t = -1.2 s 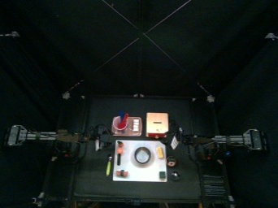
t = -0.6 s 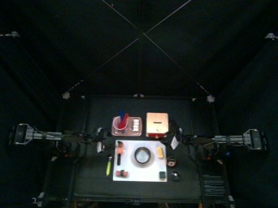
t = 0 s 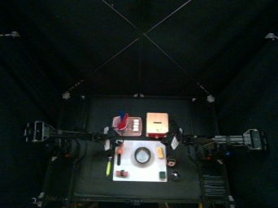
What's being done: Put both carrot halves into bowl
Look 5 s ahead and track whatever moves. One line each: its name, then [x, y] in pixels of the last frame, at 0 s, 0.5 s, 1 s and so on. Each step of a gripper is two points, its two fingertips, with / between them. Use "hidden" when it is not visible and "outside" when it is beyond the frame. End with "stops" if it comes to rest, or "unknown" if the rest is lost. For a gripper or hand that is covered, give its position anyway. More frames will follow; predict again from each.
carrot half with green top: [120, 144] [120, 144] [125, 142] [136, 145] [141, 152] [141, 154] stops
robot's left gripper: [121, 136]/[121, 145] [123, 137]/[123, 145] [124, 140]/[124, 144] [134, 141]/[134, 145] [144, 151]/[143, 155] [144, 150]/[143, 157] [143, 147]/[142, 156] [127, 144]/[126, 153] [123, 146]/[123, 155] stops

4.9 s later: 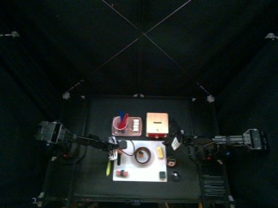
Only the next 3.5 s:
orange carrot tip half: [120, 151] [122, 151] [130, 155] [137, 158] hidden hidden hidden [139, 158]
robot's left gripper: [122, 147]/[122, 156] [122, 147]/[123, 155] [133, 149]/[132, 157] [140, 155]/[139, 164] [140, 154]/[140, 163] [142, 154]/[143, 163] [141, 152]/[142, 161] [138, 149]/[139, 159]

